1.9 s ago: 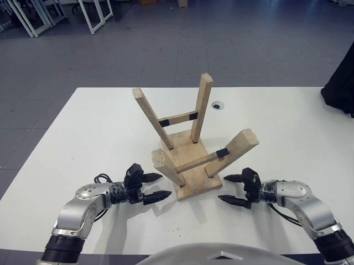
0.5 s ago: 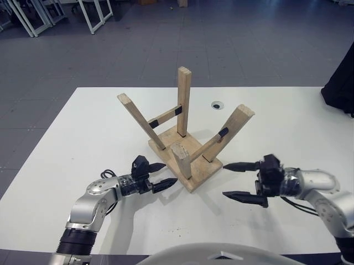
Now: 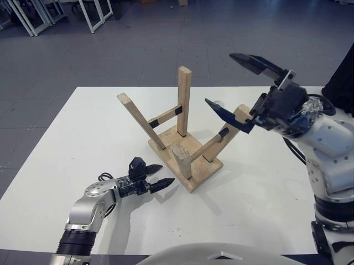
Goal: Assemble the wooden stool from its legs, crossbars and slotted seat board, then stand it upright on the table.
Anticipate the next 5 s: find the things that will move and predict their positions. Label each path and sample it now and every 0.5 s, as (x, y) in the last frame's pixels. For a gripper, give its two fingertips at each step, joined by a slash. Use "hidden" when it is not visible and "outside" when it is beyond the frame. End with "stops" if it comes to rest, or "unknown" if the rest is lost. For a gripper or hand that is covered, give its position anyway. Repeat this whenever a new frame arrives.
wooden stool: (184, 142) (184, 142) (185, 142) (180, 140) (181, 139) (182, 136) (183, 134) stops
left gripper: (163, 166)/(175, 179) (162, 167)/(174, 179) (164, 167)/(176, 181) (164, 166)/(176, 179) (168, 153)/(180, 169) (172, 153)/(182, 170) (174, 153)/(183, 171) (172, 154)/(181, 172) (172, 152)/(182, 171) (172, 143)/(185, 166) (175, 133)/(191, 159)
right gripper: (230, 55)/(205, 99) (220, 76)/(206, 104) (216, 96)/(207, 120) (216, 91)/(204, 114) (214, 91)/(202, 115) (215, 88)/(202, 112) (254, 51)/(226, 76) (221, 91)/(207, 113) (212, 97)/(200, 118) (228, 89)/(210, 105) (238, 82)/(216, 97)

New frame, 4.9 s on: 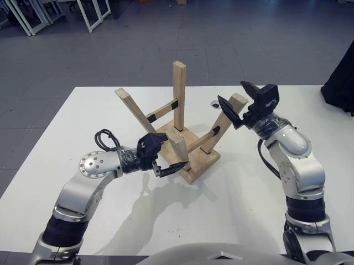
wooden stool: (181, 133) (180, 132) (183, 130) (182, 127) (181, 124) (179, 121) (180, 125) (183, 129) (187, 135) stops
left gripper: (171, 136)/(188, 162) (188, 118)/(202, 147) (189, 113)/(205, 140) (186, 110)/(202, 136) (182, 107)/(199, 132) (178, 106)/(195, 131) (167, 114)/(183, 136) (155, 125)/(170, 143) (152, 134)/(166, 152) (153, 148)/(167, 168) (161, 155)/(174, 174)
right gripper: (241, 82)/(218, 96) (230, 86)/(207, 100) (232, 89)/(211, 104) (229, 87)/(208, 99) (233, 79)/(212, 85) (247, 60)/(225, 59) (225, 79)/(211, 87) (194, 108)/(190, 128) (195, 129)/(189, 152) (222, 141)/(216, 158) (221, 136)/(213, 151)

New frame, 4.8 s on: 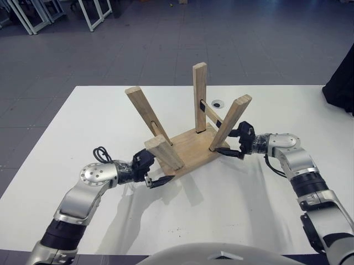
wooden stool: (187, 135) (187, 135) (187, 136) (192, 149) (201, 174) (207, 179) (210, 178) (211, 177) (211, 174) (211, 171) (206, 146)
left gripper: (161, 155)/(175, 176) (161, 155)/(172, 172) (161, 155)/(169, 168) (164, 166)/(169, 174) (153, 181)/(155, 187) (142, 189)/(146, 200) (153, 195)/(156, 214) (169, 197)/(169, 219) (172, 194)/(174, 216) (170, 191)/(173, 209) (156, 162)/(158, 167)
right gripper: (222, 134)/(215, 150) (219, 140)/(211, 154) (217, 146)/(209, 159) (222, 157)/(217, 167) (232, 172)/(228, 179) (248, 160)/(246, 164) (261, 177)/(260, 192) (259, 202)/(258, 224) (252, 196)/(249, 215) (249, 196)/(245, 212) (250, 168)/(249, 174)

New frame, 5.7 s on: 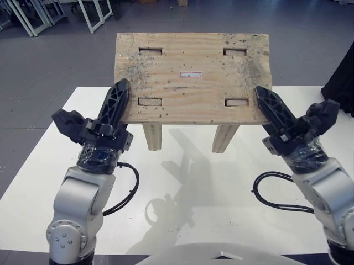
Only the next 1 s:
wooden stool: (192, 90) (195, 102) (198, 115)
left gripper: (127, 95)/(125, 78) (135, 99)/(135, 83) (143, 102)/(145, 88)
right gripper: (253, 102)/(257, 86) (249, 103)/(252, 88) (244, 105)/(246, 91)

